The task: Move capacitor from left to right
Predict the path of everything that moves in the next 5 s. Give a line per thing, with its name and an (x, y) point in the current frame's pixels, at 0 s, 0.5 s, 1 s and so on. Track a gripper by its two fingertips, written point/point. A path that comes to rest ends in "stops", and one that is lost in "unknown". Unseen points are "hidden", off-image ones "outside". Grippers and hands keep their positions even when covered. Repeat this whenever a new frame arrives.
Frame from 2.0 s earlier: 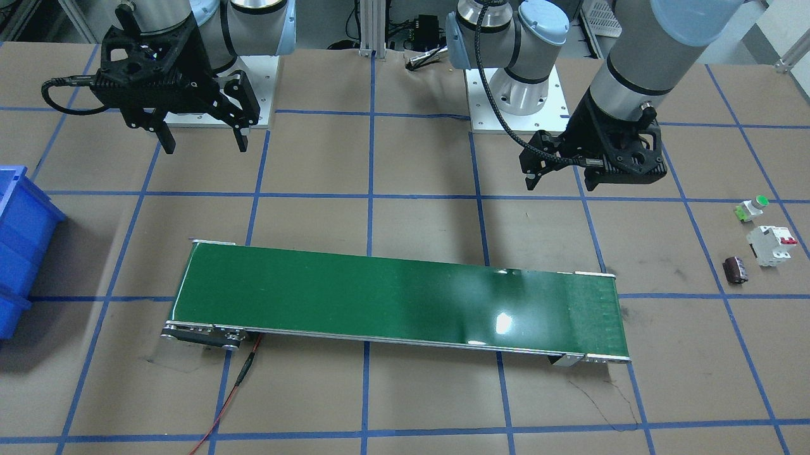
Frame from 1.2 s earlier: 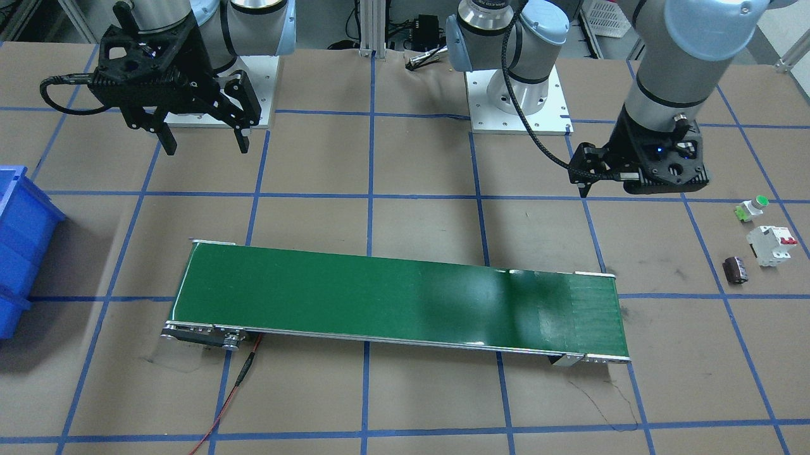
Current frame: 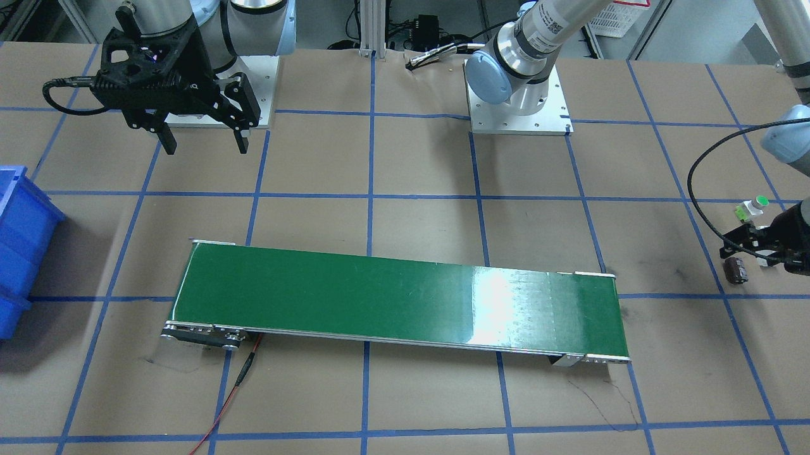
dark cylindrical capacitor: (735, 269) (734, 270) (732, 270) (730, 271) (717, 281) (703, 290) (664, 302) (621, 313) (603, 316) (581, 315) (557, 313)
robot's left gripper: (766, 262)/(722, 255) (750, 266)/(711, 260) (748, 268)/(712, 265) (734, 269)/(719, 268) (762, 258)/(745, 257) (725, 281)/(704, 278) (644, 298)/(623, 294) (618, 312)/(600, 307) (609, 314)/(591, 310) (611, 310)/(570, 301) (606, 265)/(551, 258)

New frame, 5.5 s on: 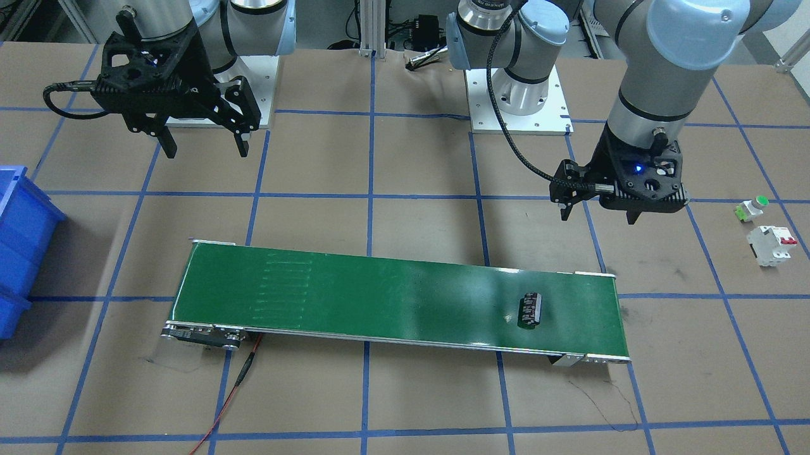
dark cylindrical capacitor: (530, 310) (511, 307) (490, 305) (468, 303) (446, 301) (421, 299) (397, 297) (375, 295) (356, 294) (332, 293) (309, 293)
robot's left gripper: (625, 221)/(565, 218) (625, 222)/(565, 220) (624, 224)/(564, 222) (623, 225)/(564, 222) (623, 227)/(563, 224) (625, 227)/(565, 225) (620, 212)/(562, 210) (627, 188)/(568, 190) (608, 191)/(551, 193) (600, 192)/(545, 192) (595, 184)/(540, 184)
robot's right gripper: (242, 153)/(177, 154) (248, 173)/(186, 172) (265, 268)/(210, 268) (268, 283)/(215, 284) (285, 276)/(237, 279) (272, 279)/(224, 285) (270, 280)/(222, 286) (271, 285)/(224, 285) (274, 285)/(228, 284) (303, 280)/(257, 276) (310, 280)/(264, 276)

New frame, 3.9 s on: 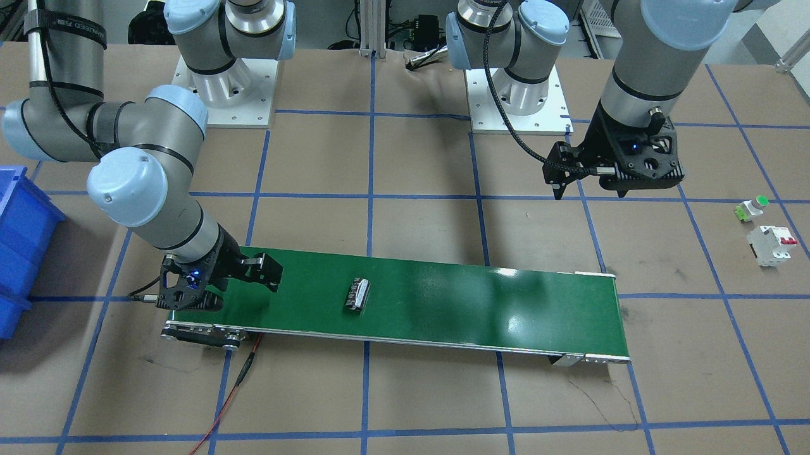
dark cylindrical capacitor: (358, 294) (335, 294) (311, 293) (267, 289) (169, 277) (71, 265) hidden hidden hidden hidden hidden
robot's left gripper: (609, 192)/(553, 194) (601, 191)/(545, 192) (595, 188)/(540, 188) (593, 147)/(538, 146) (594, 142)/(538, 138) (597, 145)/(542, 140) (599, 147)/(543, 140) (599, 157)/(544, 150) (603, 157)/(547, 151) (618, 154)/(560, 150) (588, 158)/(532, 149)
robot's right gripper: (274, 285)/(227, 284) (299, 280)/(253, 277) (310, 280)/(264, 275) (292, 289)/(253, 284) (259, 291)/(241, 289) (148, 277)/(127, 276) outside outside outside outside outside

